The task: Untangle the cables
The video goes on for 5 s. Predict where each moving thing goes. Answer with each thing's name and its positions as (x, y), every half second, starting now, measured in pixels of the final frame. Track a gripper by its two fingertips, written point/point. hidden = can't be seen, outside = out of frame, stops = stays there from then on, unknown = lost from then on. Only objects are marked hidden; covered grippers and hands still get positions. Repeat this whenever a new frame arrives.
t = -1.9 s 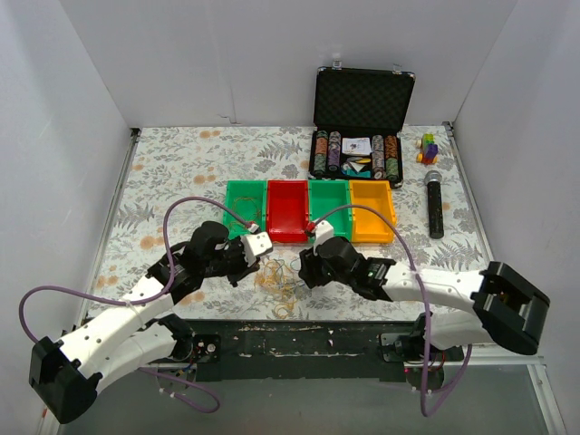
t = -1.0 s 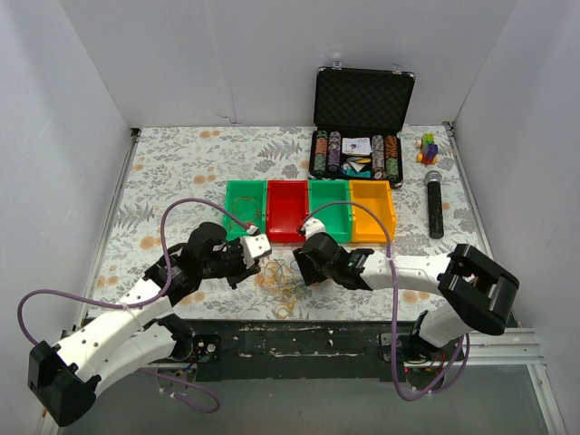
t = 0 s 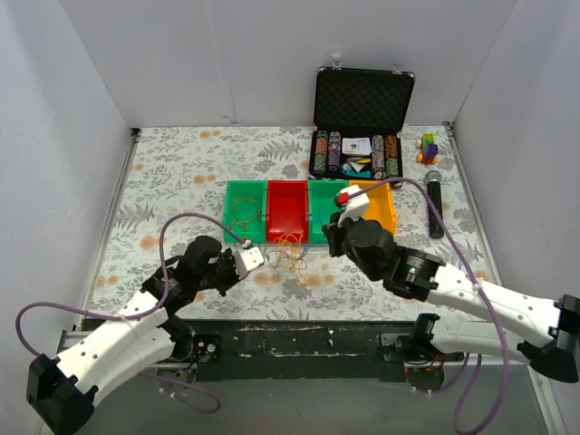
thin dark cable: (293, 256) (345, 244) (363, 216) (366, 209) (367, 209) (367, 208) (367, 211) (368, 211) hidden (368, 211) (368, 211)
thin white cable: (289, 258) (273, 275) (271, 276) (270, 275) (268, 277) (266, 278) (266, 279) (266, 279) (269, 282) stops
thin yellow cable: (290, 256) (273, 275) (270, 277) (269, 277) (268, 279) (266, 281) (266, 282) (266, 283) (269, 286) stops
robot's left gripper: (244, 274)/(245, 275) (224, 282)/(225, 284) (243, 263)/(244, 265) (250, 258)/(251, 260) (250, 260)/(251, 262) (250, 261)/(251, 263) (250, 262)/(251, 264) (251, 262)/(251, 264) (250, 269)/(251, 273) (252, 271)/(254, 277) (254, 267)/(258, 279)
robot's right gripper: (324, 226)/(324, 226) (371, 203)/(371, 203) (380, 183)/(380, 183) (398, 157)/(398, 157) (397, 154)/(397, 154) (397, 176)/(397, 176) (385, 192)/(385, 192) (365, 199)/(384, 197) (322, 214)/(342, 208) (299, 275)/(314, 261) (291, 289)/(302, 275)

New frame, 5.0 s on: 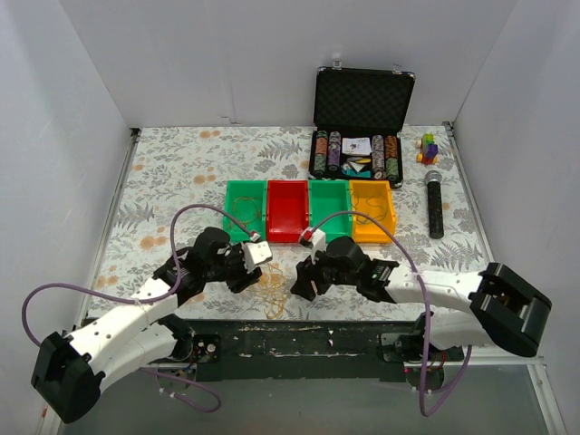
thin white cable: (272, 285) (273, 285) (273, 285) (274, 284) (276, 281) (285, 270) (331, 270) (323, 262) (291, 261) (307, 270) (298, 266)
thin yellow cable: (271, 288) (272, 288) (272, 288) (272, 288) (272, 285) (275, 272) (328, 274) (320, 272) (287, 279) (313, 288) (300, 285)
robot's left gripper: (254, 266)/(259, 279) (255, 262)/(262, 276) (254, 255)/(264, 275) (251, 256)/(264, 281) (261, 267)/(262, 269) (252, 268)/(253, 269) (247, 260)/(253, 269) (262, 247)/(274, 269) (259, 257)/(269, 281) (262, 264)/(268, 290) (272, 264)/(277, 290)
robot's right gripper: (291, 289)/(301, 277) (284, 279)/(292, 271) (285, 280)/(291, 273) (289, 277)/(289, 277) (293, 268)/(293, 268) (321, 248)/(321, 248) (339, 219)/(339, 219) (313, 221)/(313, 221) (307, 211)/(307, 211) (306, 217)/(306, 217) (306, 217)/(306, 217)

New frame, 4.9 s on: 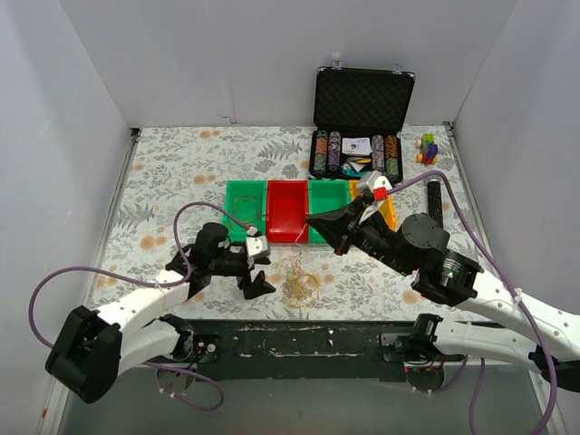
thin white cable: (298, 266) (299, 266) (299, 260) (299, 255) (298, 251) (300, 252) (297, 244) (295, 239) (306, 222) (339, 217) (386, 217)
thin yellow cable: (300, 285) (301, 285) (301, 281) (303, 276) (301, 272) (302, 276) (302, 271) (300, 268) (276, 261) (261, 268) (263, 275)
robot's left gripper: (270, 264)/(276, 290) (281, 276)/(281, 302) (289, 279)/(290, 302) (292, 277)/(295, 294) (288, 279)/(288, 281) (278, 269)/(286, 290) (292, 277)/(295, 299) (289, 282)/(290, 284) (258, 266)/(259, 268) (223, 274)/(224, 275) (212, 280)/(213, 282)
robot's right gripper: (306, 217)/(306, 217) (305, 216)/(305, 216) (302, 207)/(302, 207) (299, 202)/(299, 202) (303, 200)/(303, 200) (308, 197)/(308, 197) (303, 190)/(303, 190) (303, 186)/(303, 186) (341, 173)/(341, 173) (433, 160)/(433, 160) (530, 160)/(530, 160)

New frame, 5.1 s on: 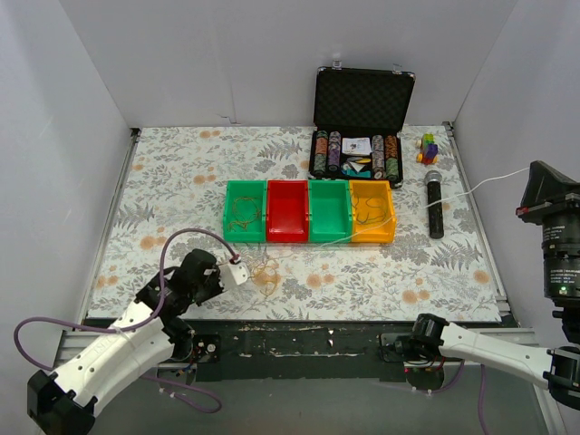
thin white cable: (399, 217) (480, 205) (523, 202) (452, 186) (380, 169) (338, 158) (344, 175) (343, 155) (335, 178) (328, 185) (327, 197)
thin yellow cable: (264, 276) (253, 284) (252, 278) (259, 272) (266, 267) stops
robot's left gripper: (208, 282)/(209, 283) (198, 285)/(199, 286) (213, 264)/(214, 266) (231, 264)/(232, 265) (234, 266)/(235, 268) (233, 268)/(234, 270) stops
robot's right gripper: (538, 159)/(538, 159) outside (553, 128)/(553, 128) (421, 105)/(421, 105) (374, 86)/(374, 86) (378, 70)/(378, 70) (365, 71)/(365, 71) (368, 70)/(368, 70) (350, 109)/(350, 109) (331, 134)/(331, 134) (340, 166)/(340, 166)

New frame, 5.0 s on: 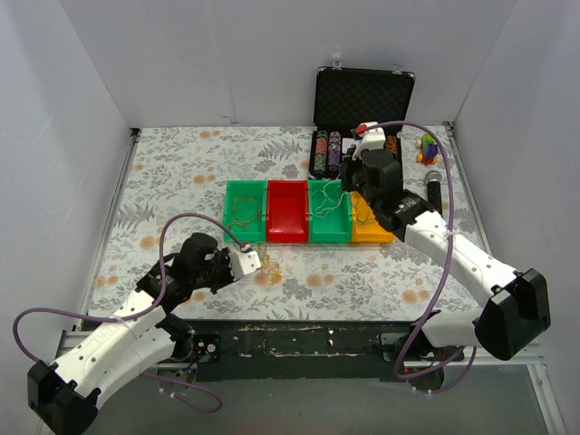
thin white cable: (327, 198) (327, 203) stops
thin yellow cable: (267, 266) (267, 266) (267, 266) (268, 265) (268, 264) (268, 261) (279, 244) (279, 246) (276, 249) (282, 225) (287, 208)
robot's left gripper: (235, 271)/(235, 273) (235, 272)/(235, 274) (235, 272)/(235, 274) (235, 273)/(236, 274) (240, 265)/(240, 267) (249, 259)/(250, 261) (265, 239)/(265, 242) (269, 234)/(269, 237) (266, 209)/(273, 231) (226, 163)/(257, 197) (219, 160)/(254, 190)
robot's right gripper: (341, 166)/(341, 166) (338, 179)/(338, 179) (332, 200)/(332, 200) (314, 204)/(335, 198) (316, 169)/(332, 165) (323, 200)/(331, 197) (297, 231)/(316, 216) (266, 256)/(276, 234) (265, 230)/(265, 230) (266, 188)/(266, 188) (275, 188)/(275, 188)

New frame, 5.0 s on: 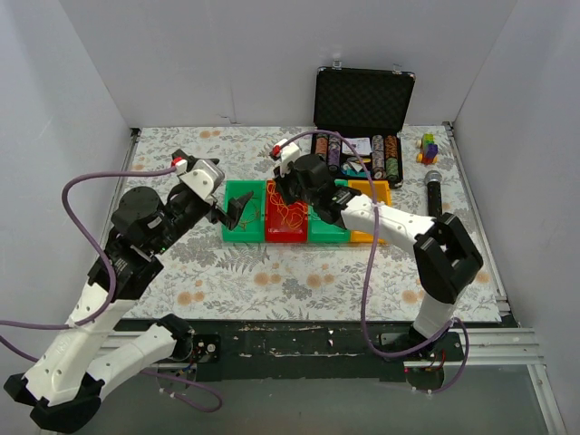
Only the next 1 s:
robot's left gripper: (219, 160)/(253, 190) (222, 170)/(257, 190) (214, 145)/(250, 156)
robot's right gripper: (275, 187)/(275, 187) (272, 206)/(285, 199) (278, 181)/(302, 168)

